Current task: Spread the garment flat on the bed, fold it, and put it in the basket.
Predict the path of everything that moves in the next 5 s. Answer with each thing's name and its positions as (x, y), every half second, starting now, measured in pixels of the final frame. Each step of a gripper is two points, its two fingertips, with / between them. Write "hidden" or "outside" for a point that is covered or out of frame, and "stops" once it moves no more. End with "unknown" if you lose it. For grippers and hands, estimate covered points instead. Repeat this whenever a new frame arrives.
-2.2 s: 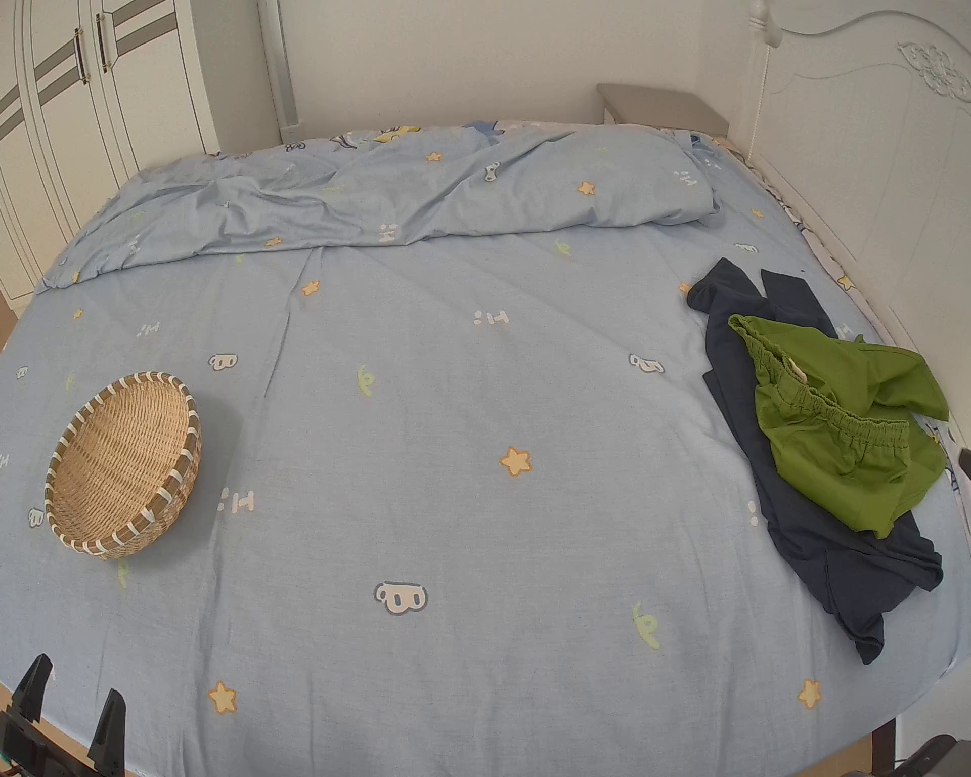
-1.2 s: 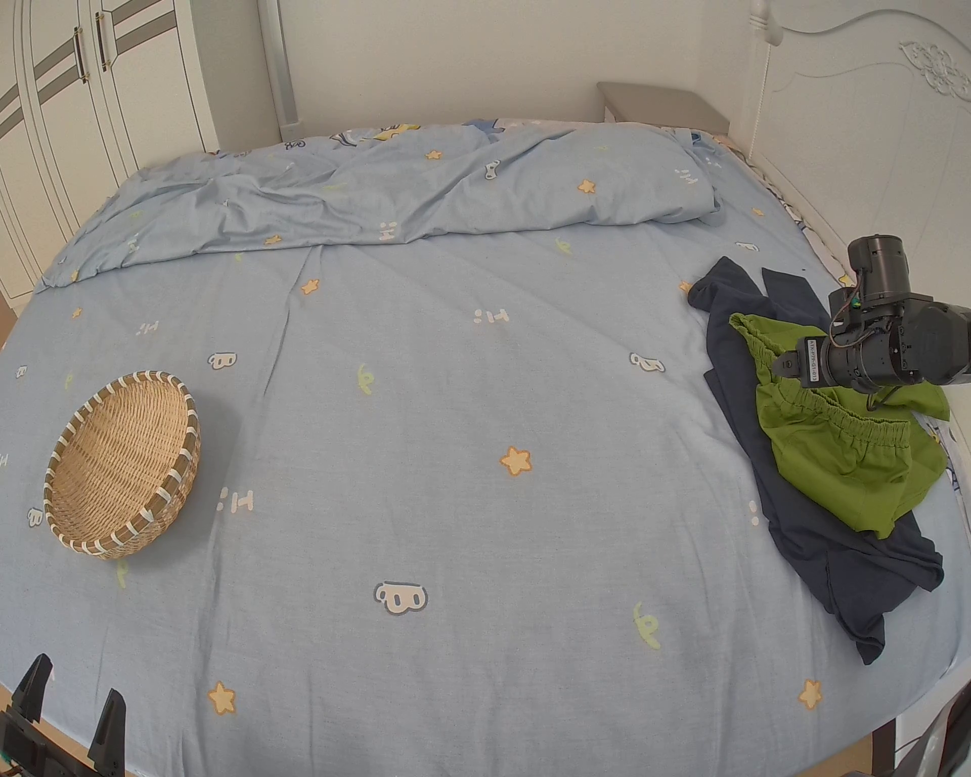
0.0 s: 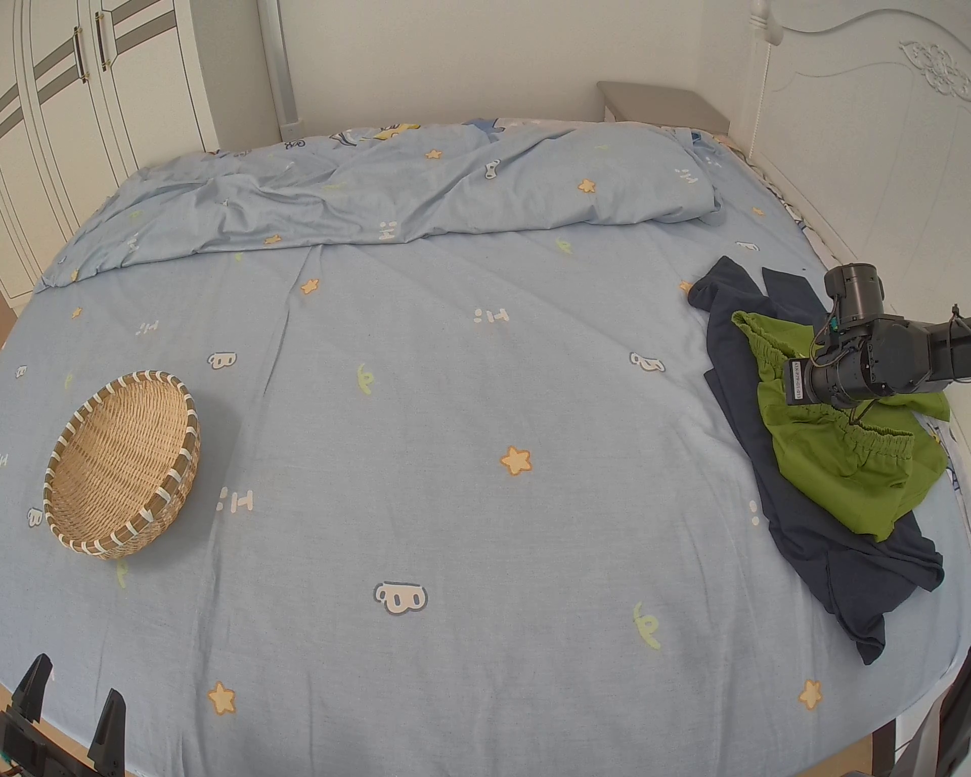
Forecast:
green shorts: (848, 423) (860, 431) (774, 454) (630, 534) (583, 564) (577, 565) stops
robot's left gripper: (43, 652)/(111, 688) (43, 651)/(111, 688) (43, 652)/(111, 688) (43, 651)/(111, 688) (43, 651)/(111, 688) (41, 650)/(107, 686) (25, 577)/(43, 624) (267, 609)/(309, 629) (414, 703)/(461, 712) (414, 746)/(466, 749) (426, 730)/(478, 731)
robot's right gripper: (791, 389)/(797, 388) (801, 367)/(808, 368) (667, 343)/(677, 347) (427, 418)/(447, 422) (371, 474)/(488, 483) (562, 453)/(649, 475) (699, 427)/(752, 459) (741, 419)/(782, 451) (766, 413)/(801, 446) (771, 420)/(805, 451) (770, 421)/(805, 453)

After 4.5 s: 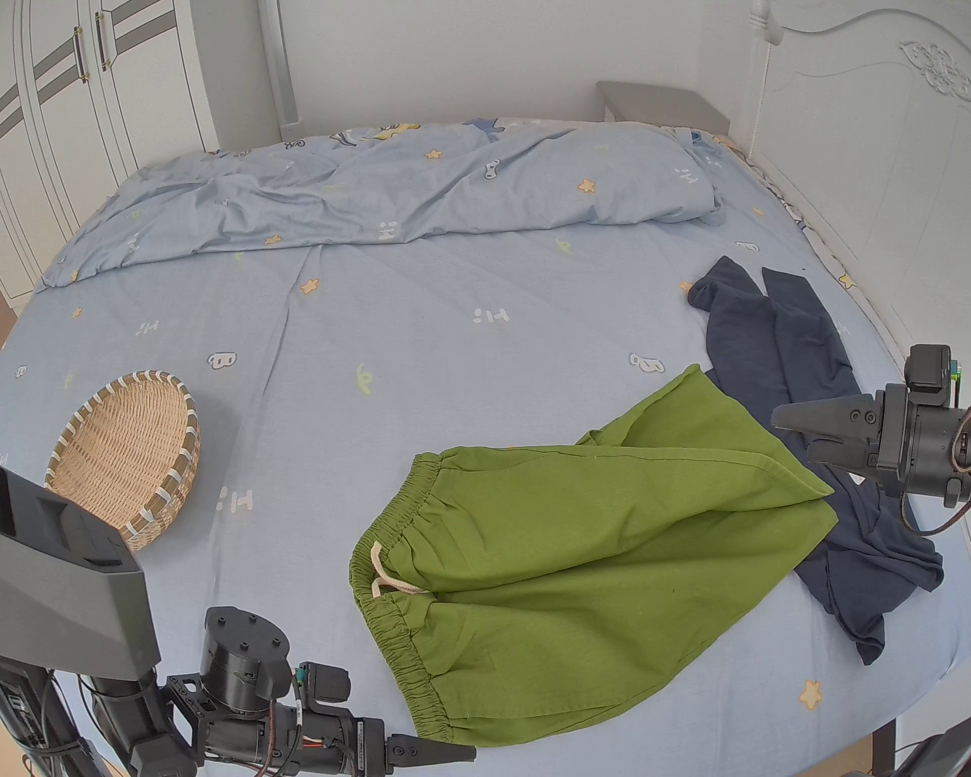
green shorts: (577, 565) (575, 561) (574, 557) (567, 557) (534, 571) (517, 574) stops
robot's left gripper: (414, 746)/(466, 749) (426, 730)/(478, 731) (435, 725)/(440, 724) (360, 708)/(365, 706) (294, 708)/(297, 705) (261, 679)/(264, 676) (261, 688)/(264, 685) stops
robot's right gripper: (771, 420)/(805, 451) (770, 421)/(805, 453) (770, 421)/(805, 453) (763, 446)/(798, 473) (755, 577)/(790, 585) (739, 659)/(778, 655) (737, 664)/(770, 662) (722, 644)/(747, 649) (715, 626)/(737, 636) (732, 610)/(751, 623) (719, 622)/(739, 631)

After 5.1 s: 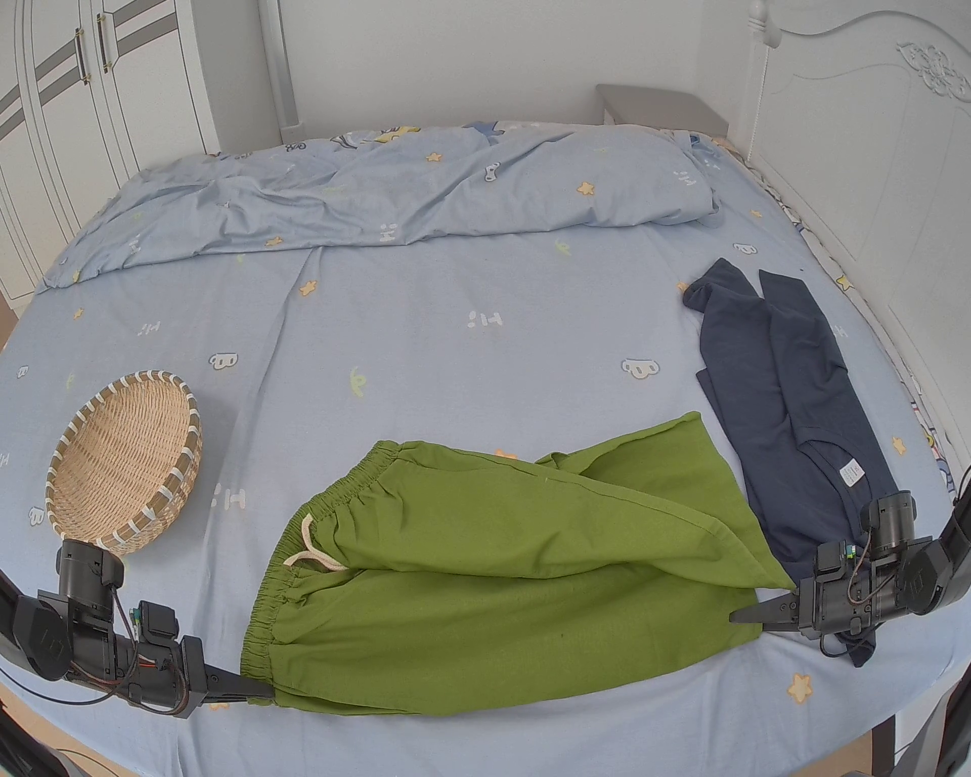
green shorts: (513, 575) (513, 575) (512, 613) (509, 635) (505, 647) stops
robot's left gripper: (262, 688)/(266, 685) (257, 683)/(260, 680) (249, 714)/(252, 711) (219, 721)/(222, 719) (226, 744)/(230, 743) (208, 745)/(249, 736) (172, 646)/(213, 637) (235, 491)/(283, 466) (313, 491)/(364, 466) (339, 500)/(391, 476) (371, 502)/(375, 500)
robot's right gripper: (724, 623)/(739, 631) (743, 627)/(745, 628) (753, 664)/(754, 664) (752, 719)/(753, 719) (748, 725)/(750, 725) (731, 730)/(764, 728) (766, 694)/(794, 679) (826, 541)/(845, 520) (807, 491)/(826, 478) (796, 502)/(816, 488) (796, 503)/(816, 489)

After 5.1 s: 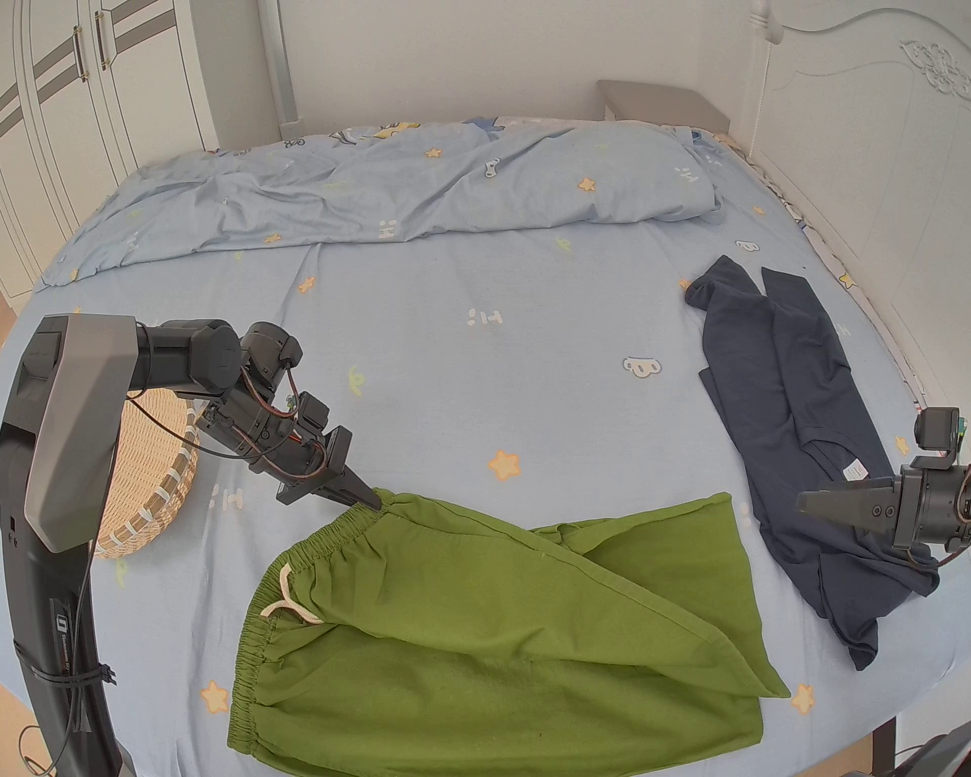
green shorts: (504, 648) (496, 633) (489, 627) (489, 627) (489, 627) (489, 627) (491, 618) (498, 594) (502, 567) (501, 547) (495, 541)
robot's left gripper: (370, 501)/(374, 499) (330, 456)/(335, 452) (307, 447)/(311, 444) (307, 447)/(311, 444) (307, 446)/(312, 442) (307, 446)/(311, 442) (303, 444)/(308, 440) (287, 414)/(291, 410) (261, 399)/(266, 396) (246, 385)/(249, 382) (247, 374)/(251, 371)
robot's right gripper: (796, 503)/(816, 489) (796, 502)/(816, 489) (787, 551)/(812, 546) (755, 572)/(785, 574) (738, 577)/(768, 579) (747, 575)/(752, 576) (762, 552)/(765, 552) (774, 433)/(776, 433) (734, 329)/(737, 330) (706, 298)/(709, 299) (685, 290)/(688, 290)

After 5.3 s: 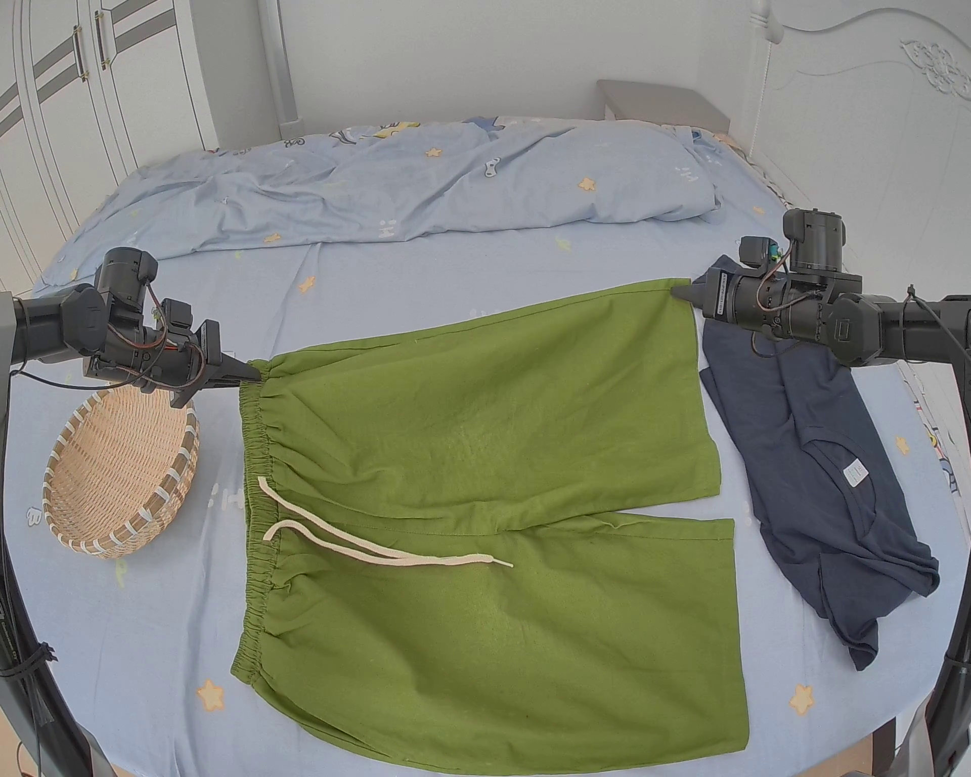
green shorts: (492, 539) (490, 545) (490, 552) stops
robot's left gripper: (249, 375)/(252, 372) (253, 376)/(257, 373) (257, 382)/(261, 379) (247, 398)/(279, 367) (246, 393)/(285, 349) (235, 476)/(271, 419) (240, 641)/(273, 618) (238, 702)/(270, 695) (236, 670)/(266, 658) (242, 659)/(272, 648) (252, 655)/(256, 654)
robot's right gripper: (671, 294)/(674, 295) (659, 316)/(663, 316) (654, 333)/(658, 333) (634, 335)/(674, 341) (660, 315)/(706, 330) (701, 407)/(749, 421) (719, 542)/(763, 544) (718, 621)/(760, 610) stops

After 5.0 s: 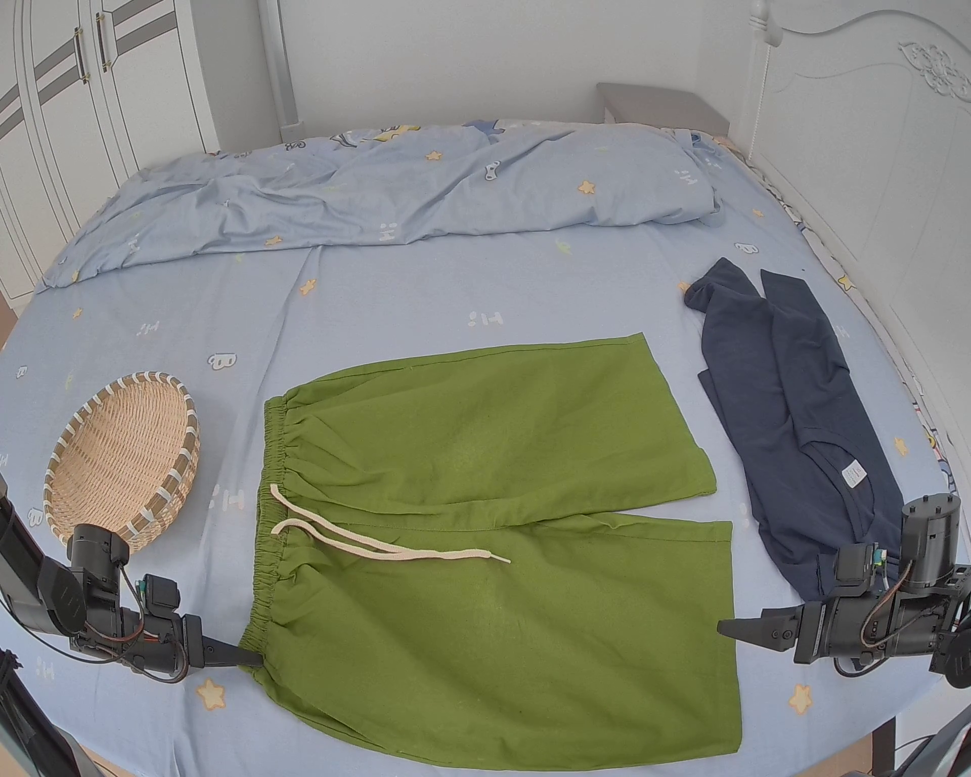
green shorts: (492, 559) (490, 564) (489, 566) (489, 566) (489, 566) (489, 566) (489, 569) (489, 566) (489, 520) (490, 474) (490, 446)
robot's left gripper: (252, 655)/(256, 654) (240, 683)/(244, 682) (238, 688)/(241, 686) (237, 685)/(241, 684) (238, 684)/(241, 683) (237, 685)/(240, 683) (237, 690)/(240, 689) (230, 693)/(233, 690) (217, 572)/(220, 566) (223, 434)/(226, 427) (237, 400)/(239, 393)
robot's right gripper: (715, 628)/(757, 614) (719, 699)/(763, 680) (714, 720)/(752, 700) (696, 752)/(738, 733) (678, 767)/(718, 750) (699, 747)/(722, 741) (720, 743)/(723, 742) (739, 736)/(742, 735) (756, 545)/(758, 546) (724, 356)/(727, 358) (685, 301)/(688, 303)

